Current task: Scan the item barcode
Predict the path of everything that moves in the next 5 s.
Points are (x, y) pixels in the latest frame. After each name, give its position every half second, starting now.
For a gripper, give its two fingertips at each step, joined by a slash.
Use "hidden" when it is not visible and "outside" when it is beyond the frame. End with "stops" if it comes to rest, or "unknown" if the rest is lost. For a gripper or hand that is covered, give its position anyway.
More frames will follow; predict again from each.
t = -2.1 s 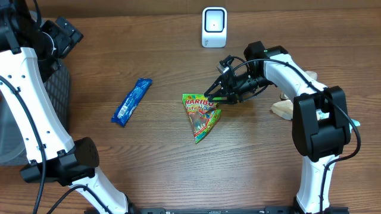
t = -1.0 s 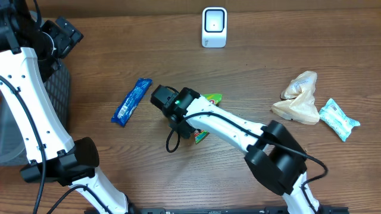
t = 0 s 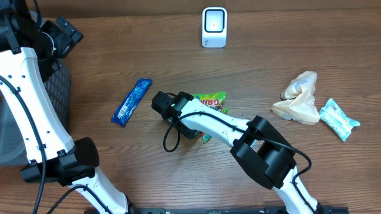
green Haribo candy bag: (210, 113) (197, 126) (197, 126) (195, 124) (194, 124) (189, 114) (181, 112) (173, 122) (179, 115) (187, 108) (201, 90)
robot's right gripper: (200, 124)/(200, 124) (184, 115)/(184, 115) (190, 140)/(200, 134) (192, 133)/(213, 133) (206, 133)/(206, 133) (192, 122)/(192, 122) (199, 104)/(204, 108) (165, 118)/(177, 106) (161, 136)/(169, 119) (177, 122)/(177, 122) (192, 82)/(192, 82)

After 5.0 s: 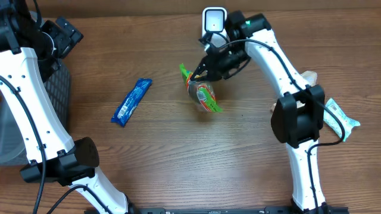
green Haribo candy bag: (201, 90) (199, 105) (211, 101) (214, 99) (214, 99) (219, 96) (221, 80) (222, 77) (220, 77) (217, 84) (217, 95)
robot's right gripper: (192, 82)/(192, 82) (195, 96)/(195, 96) (226, 91)/(228, 92) (236, 60)/(250, 64) (210, 89)/(212, 90) (225, 98)/(226, 98) (220, 79)/(227, 78) (217, 80)/(232, 88) (227, 76)/(236, 83) (224, 102)/(234, 100) (240, 72)/(253, 77)

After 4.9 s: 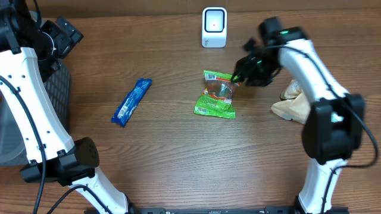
green Haribo candy bag: (217, 95) (217, 95) (211, 96) (223, 81) (224, 59) (235, 47) (241, 25) (238, 19) (235, 14) (238, 11) (237, 1)
robot's right gripper: (233, 80)/(246, 83) (230, 89)/(240, 95) (218, 93)/(223, 93) (231, 75)/(231, 75) (235, 58)/(235, 58) (233, 50)/(233, 50) (243, 18)/(243, 18) (233, 20)/(233, 20) (232, 17)/(232, 17) (241, 16)/(241, 16) (234, 0)/outside

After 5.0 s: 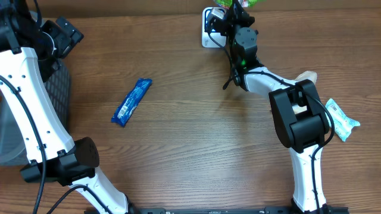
green Haribo candy bag: (237, 1) (231, 1) (238, 0) (239, 4) (240, 5) (240, 7) (241, 10) (241, 9) (254, 11) (287, 52) (310, 81)
robot's right gripper: (234, 0)/outside (230, 3)/(230, 3) outside (236, 7)/(236, 7) (238, 4)/(239, 4) (239, 12)/(239, 12) (237, 10)/(237, 10) (236, 8)/(236, 8) (240, 11)/(240, 11) (296, 52)/(296, 52) (342, 87)/(348, 93)

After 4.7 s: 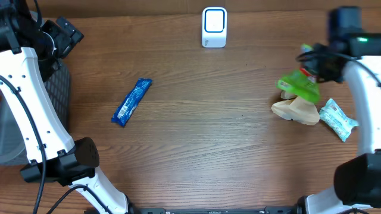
green Haribo candy bag: (302, 77) (315, 84) (327, 91) (332, 94) stops
dark blue snack bar: (132, 102) (132, 102) (132, 102) (132, 102) (133, 102) (140, 102) (172, 113) (193, 117) (193, 118) (192, 122) (191, 126)
robot's right gripper: (318, 69)/(318, 69) (334, 81)/(348, 95) (257, 30)/(279, 39) (164, 58)/(181, 60) (123, 94)/(142, 87) (136, 91)/(150, 86) (179, 103)/(196, 99) (205, 95)/(229, 97) (201, 97)/(216, 90) (204, 110)/(212, 103) (209, 118)/(209, 118)

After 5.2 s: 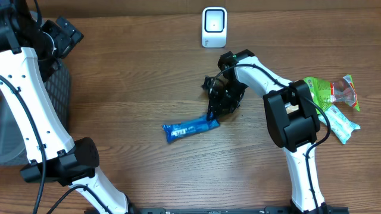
dark blue snack bar: (191, 128) (201, 80) (220, 40) (236, 21) (241, 10) hidden hidden hidden (235, 1) hidden (229, 6)
robot's right gripper: (211, 121)/(212, 120) (220, 70)/(221, 70) (244, 40)/(245, 40) (233, 14)/(234, 14) outside (234, 8)/(235, 8) (221, 14)/(222, 14) (225, 3)/(226, 3) outside outside (231, 12)/(232, 12)

